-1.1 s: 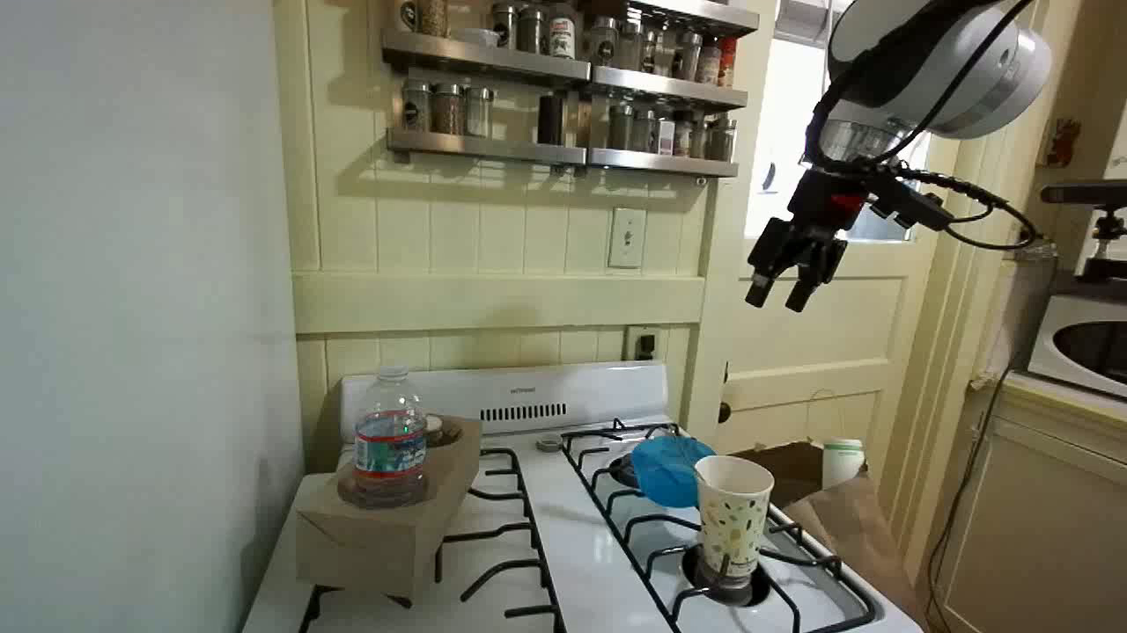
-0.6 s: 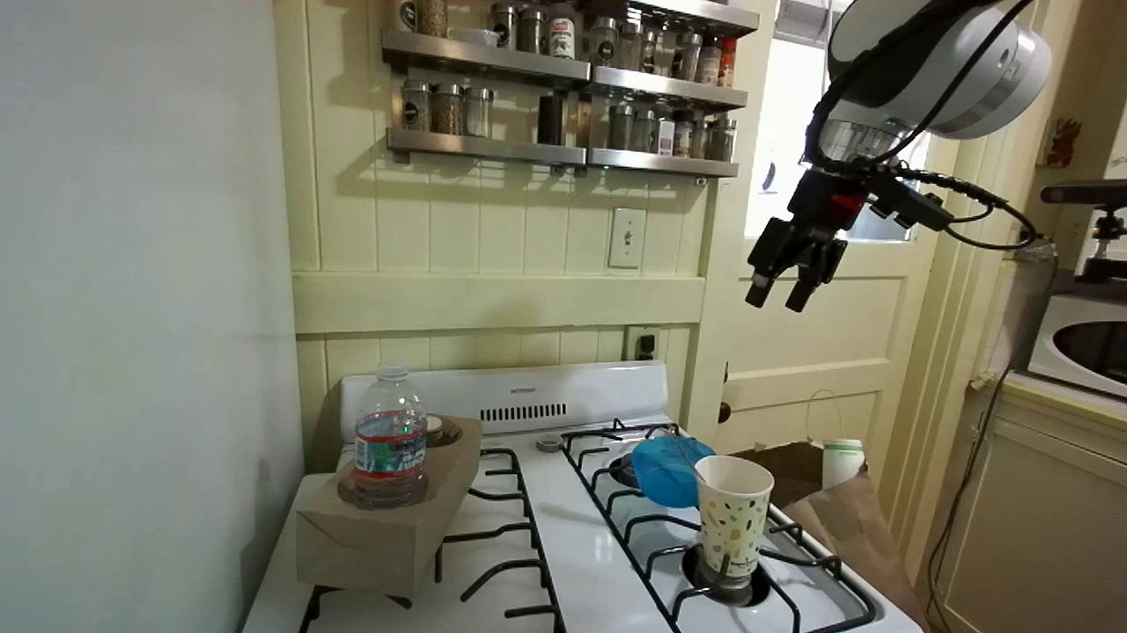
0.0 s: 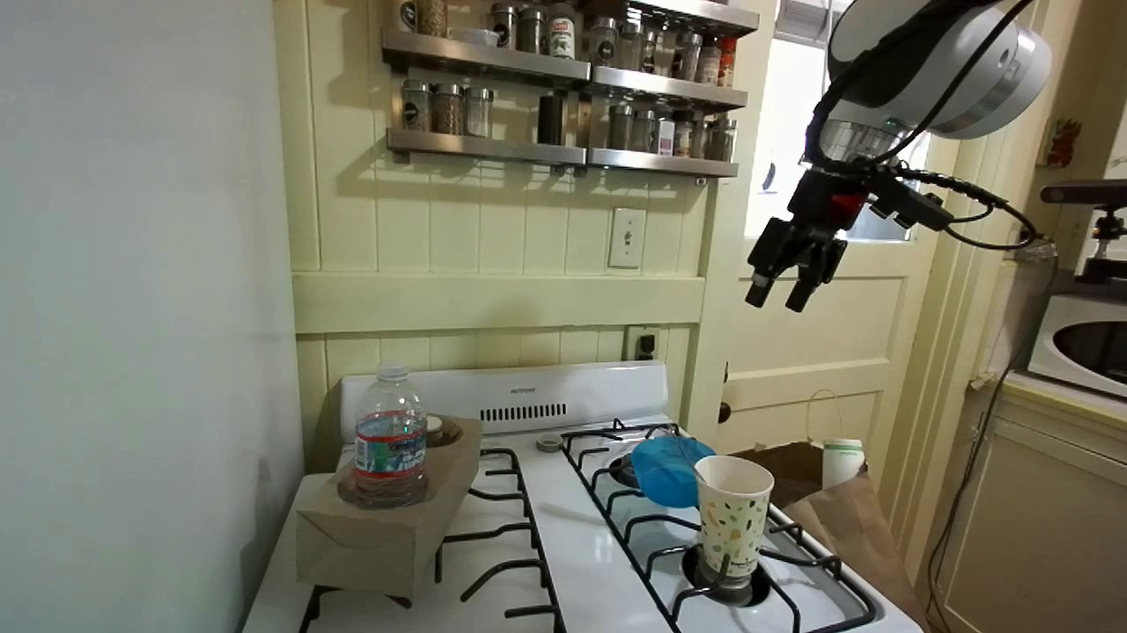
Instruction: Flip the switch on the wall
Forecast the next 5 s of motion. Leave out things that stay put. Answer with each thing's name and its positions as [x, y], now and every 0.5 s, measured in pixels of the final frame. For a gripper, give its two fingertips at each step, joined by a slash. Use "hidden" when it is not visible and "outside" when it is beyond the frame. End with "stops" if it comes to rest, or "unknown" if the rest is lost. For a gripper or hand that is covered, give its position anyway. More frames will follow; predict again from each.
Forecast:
gripper: [791, 310]/[755, 307] [791, 310]/[755, 307] [791, 310]/[755, 307] [791, 310]/[755, 307] [785, 304]/[749, 301] [724, 248]/[688, 255] [717, 264]/[693, 291] [744, 256]/[724, 292] [728, 236]/[715, 278] [700, 206]/[700, 258] [694, 201]/[698, 253]

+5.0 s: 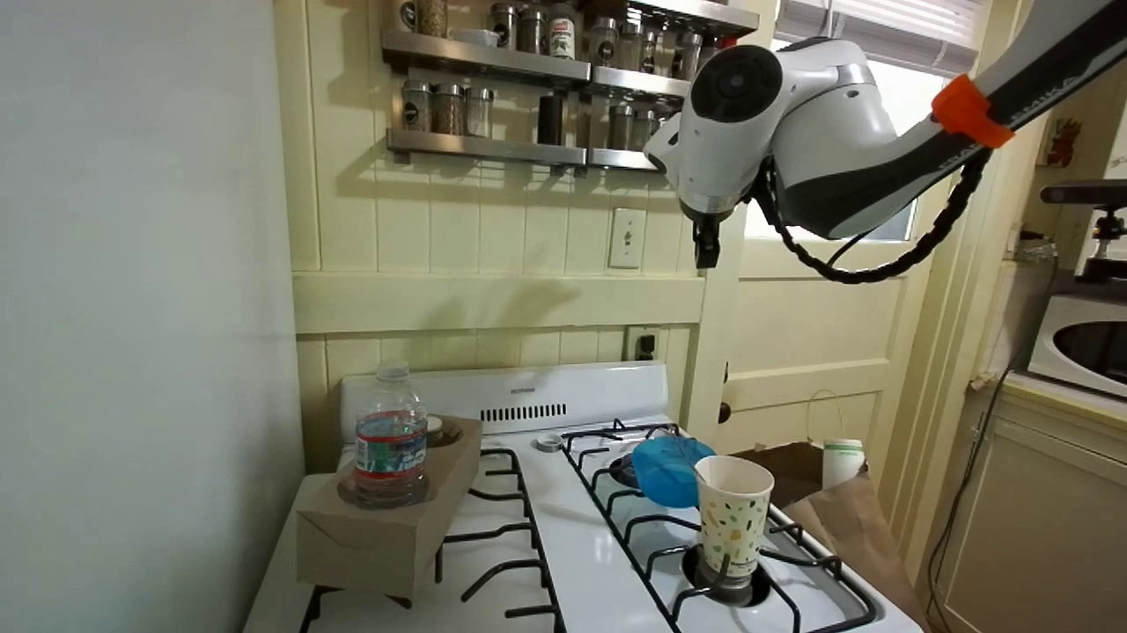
gripper: [694, 201]/[698, 253] [652, 212]/[663, 261] [684, 232]/[693, 278] [679, 221]/[687, 267] [657, 219]/[668, 263] [649, 226]/[661, 269] [642, 226]/[653, 268] [639, 230]/[650, 272] [633, 231]/[644, 273] [627, 247]/[637, 289] [605, 286]/[614, 330]

